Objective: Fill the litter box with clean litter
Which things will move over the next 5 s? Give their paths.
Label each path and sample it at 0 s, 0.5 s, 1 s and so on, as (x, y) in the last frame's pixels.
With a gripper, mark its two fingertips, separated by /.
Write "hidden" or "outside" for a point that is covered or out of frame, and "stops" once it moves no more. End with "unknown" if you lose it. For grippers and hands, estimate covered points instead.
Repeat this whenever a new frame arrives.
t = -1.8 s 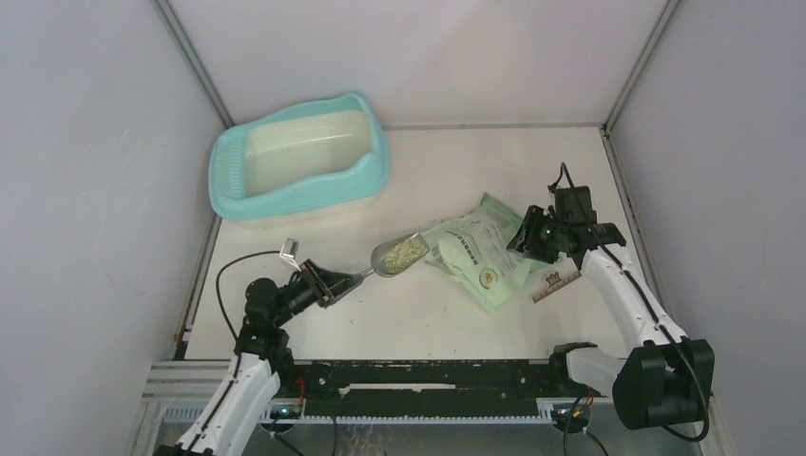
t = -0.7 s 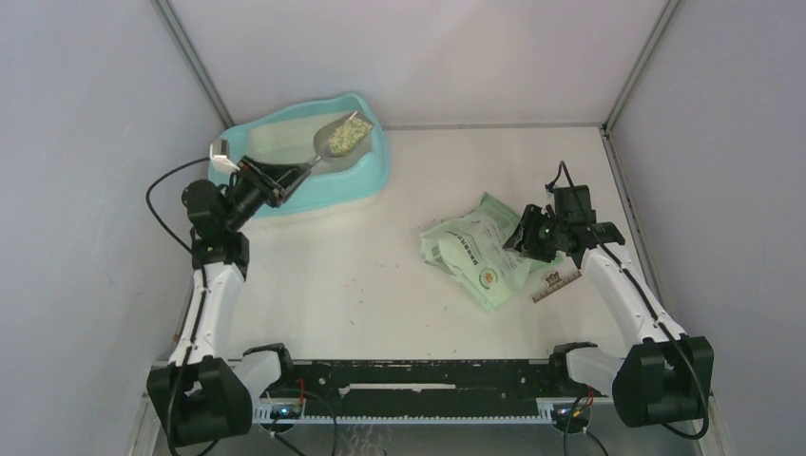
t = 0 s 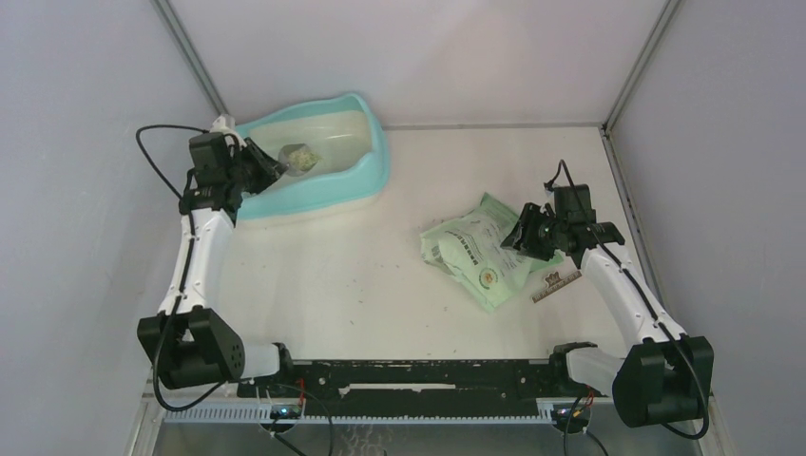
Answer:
metal scoop: (292, 161) hidden hidden (352, 200) (393, 262) (407, 262) (418, 257) (429, 256) (433, 254) stops
robot's left gripper: (283, 171)/(287, 168) (281, 169)/(287, 169) (279, 160)/(285, 160) (331, 232)/(336, 231) (358, 275)/(361, 273) (371, 272)/(374, 269) (393, 263)/(396, 261) (403, 256)/(407, 254) (409, 255)/(413, 253) (414, 254)/(418, 252) (419, 252)/(423, 250)
robot's right gripper: (503, 244)/(517, 250) (503, 241)/(517, 247) (506, 242)/(520, 248) (512, 236)/(527, 243) (516, 234)/(531, 242) (516, 234)/(531, 241) (538, 232)/(553, 243) (537, 240)/(552, 252) (533, 247)/(546, 259) (523, 241)/(540, 259) (523, 243)/(534, 255)

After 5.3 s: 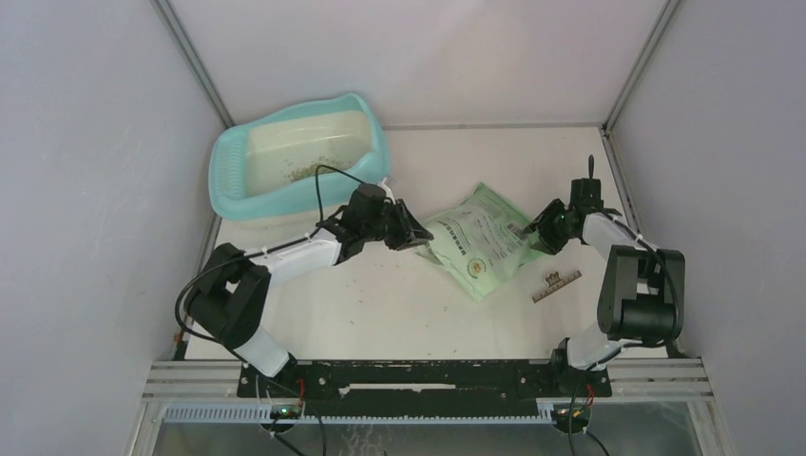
metal scoop: hidden hidden hidden (452, 233) (431, 241) (418, 249) (408, 246) (393, 222) (376, 195) (321, 130) (270, 158)
robot's left gripper: (427, 240)/(431, 237) (438, 224)/(442, 222) (446, 219)/(449, 216) (426, 241)/(428, 238) (402, 254)/(403, 251) (388, 265)/(389, 262) (376, 264)/(376, 262) (368, 256)/(368, 255) (346, 219)/(347, 217) (295, 155)/(296, 152) (259, 172)/(263, 168)
robot's right gripper: (521, 232)/(531, 245) (521, 223)/(531, 235) (527, 213)/(538, 225) (523, 213)/(535, 225) (518, 218)/(531, 230) (515, 219)/(529, 231) (515, 219)/(529, 230) (514, 219)/(529, 230) stops

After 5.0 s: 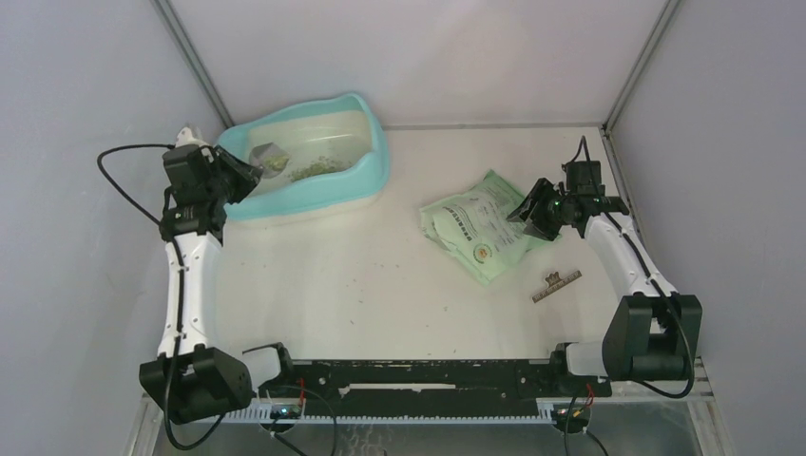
metal scoop: (266, 161) (253, 172) hidden (310, 146) (380, 233) (408, 238) (410, 239) (408, 237) (405, 237) (401, 240) (414, 235)
robot's left gripper: (256, 175)/(260, 171) (238, 172)/(244, 170) (256, 169)/(262, 169) (286, 159)/(293, 159) (359, 244)/(363, 243) (378, 248)/(382, 246) (385, 246)/(388, 244) (379, 245)/(382, 243) (374, 249)/(377, 247) (372, 249)/(376, 247) (386, 244)/(389, 241)
robot's right gripper: (508, 219)/(523, 230) (502, 222)/(517, 233) (500, 224)/(515, 235) (501, 224)/(516, 235) (507, 213)/(531, 232) (511, 212)/(534, 232) (513, 212)/(537, 233) (513, 214)/(536, 234) (513, 214)/(536, 234) (513, 214)/(536, 234) (524, 192)/(546, 214)

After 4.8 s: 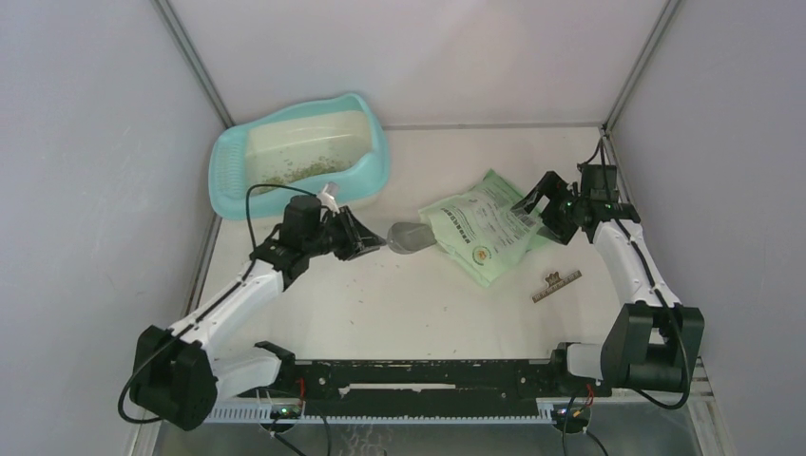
metal scoop: (408, 237) (422, 232) (439, 227) hidden hidden hidden hidden (455, 241) (445, 249) (440, 247) (438, 242)
green litter bag: (487, 228) (490, 228) (490, 228) (491, 226) (494, 223) (497, 223) (498, 230) (498, 234) (499, 236) (504, 235) (508, 233)
robot's left gripper: (381, 245)/(384, 242) (396, 238)/(400, 236) (419, 229)/(422, 226) (434, 224)/(437, 221) (448, 218)/(450, 215) (457, 215)/(458, 212) (453, 225)/(454, 223) (432, 241)/(433, 239) (415, 262)/(416, 259) (409, 264)/(409, 262) (406, 258)/(406, 256)
robot's right gripper: (515, 209)/(538, 230) (527, 190)/(549, 213) (537, 189)/(557, 213) (531, 191)/(550, 213) (523, 196)/(543, 216) (523, 198)/(545, 217) (517, 198)/(540, 218) (516, 203)/(539, 222) (514, 209)/(538, 228) stops

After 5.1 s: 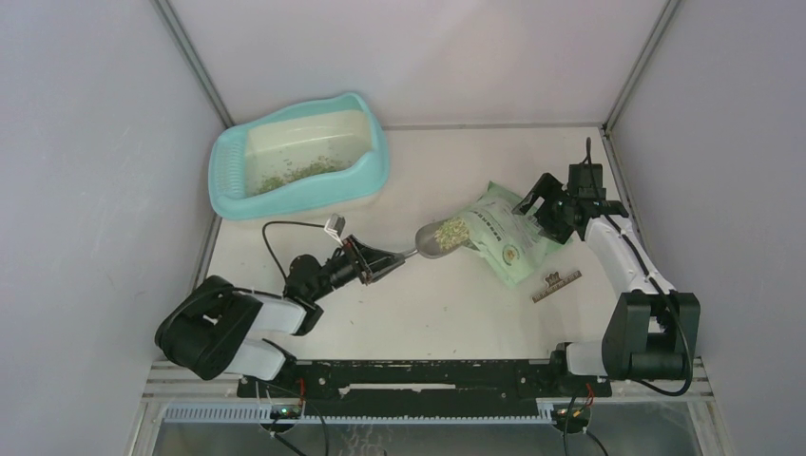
metal scoop: (437, 241) (435, 252) (433, 260) (427, 261) (421, 256) (415, 246) (411, 240) (398, 232) (359, 170) (324, 137) (287, 165)
robot's left gripper: (404, 257)/(404, 255) (405, 265)/(406, 263) (401, 275)/(402, 273) (395, 283)/(396, 281) (388, 272)/(388, 270) (382, 267)/(382, 265) (378, 263)/(378, 262) (365, 261)/(365, 261) (329, 193)/(330, 191) (302, 161)/(303, 158) (272, 182)/(276, 179)
robot's right gripper: (515, 211)/(539, 231) (515, 211)/(539, 230) (514, 213)/(538, 231) (513, 213)/(537, 232) (512, 214)/(536, 232) (511, 214)/(536, 232) (506, 215)/(531, 233) (506, 215)/(531, 233) (503, 215)/(529, 233) (501, 218)/(527, 235) (497, 219)/(523, 236)

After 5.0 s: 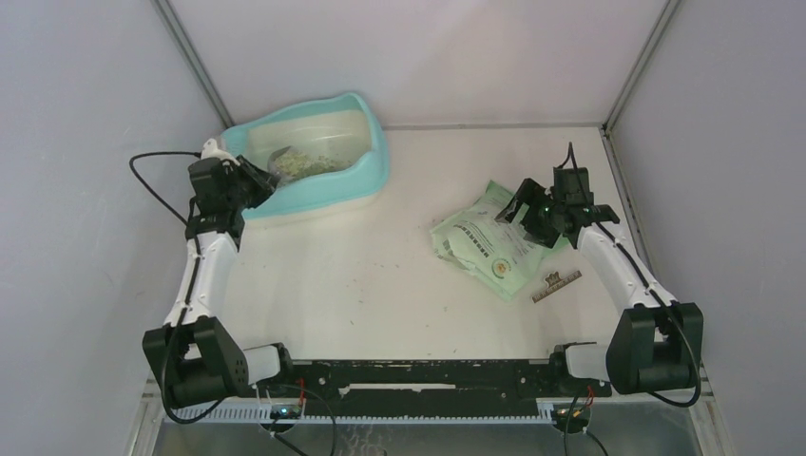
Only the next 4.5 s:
metal scoop: (287, 165) hidden hidden (306, 141) (370, 250) (403, 250) (417, 258) (440, 245) (456, 236) hidden
robot's left gripper: (274, 181)/(277, 178) (261, 173)/(267, 171) (289, 168)/(295, 169) (298, 156)/(304, 156) (346, 265)/(350, 264) (373, 261)/(376, 259) (388, 267)/(391, 265) (414, 242)/(417, 240) (434, 244)/(437, 242) (452, 238)/(456, 236)
robot's right gripper: (497, 219)/(523, 235) (494, 220)/(520, 236) (493, 221)/(519, 237) (493, 220)/(519, 236) (504, 216)/(529, 233) (511, 215)/(536, 233) (511, 215)/(536, 234) (513, 213)/(537, 233) (520, 211)/(542, 232) (524, 211)/(545, 233)

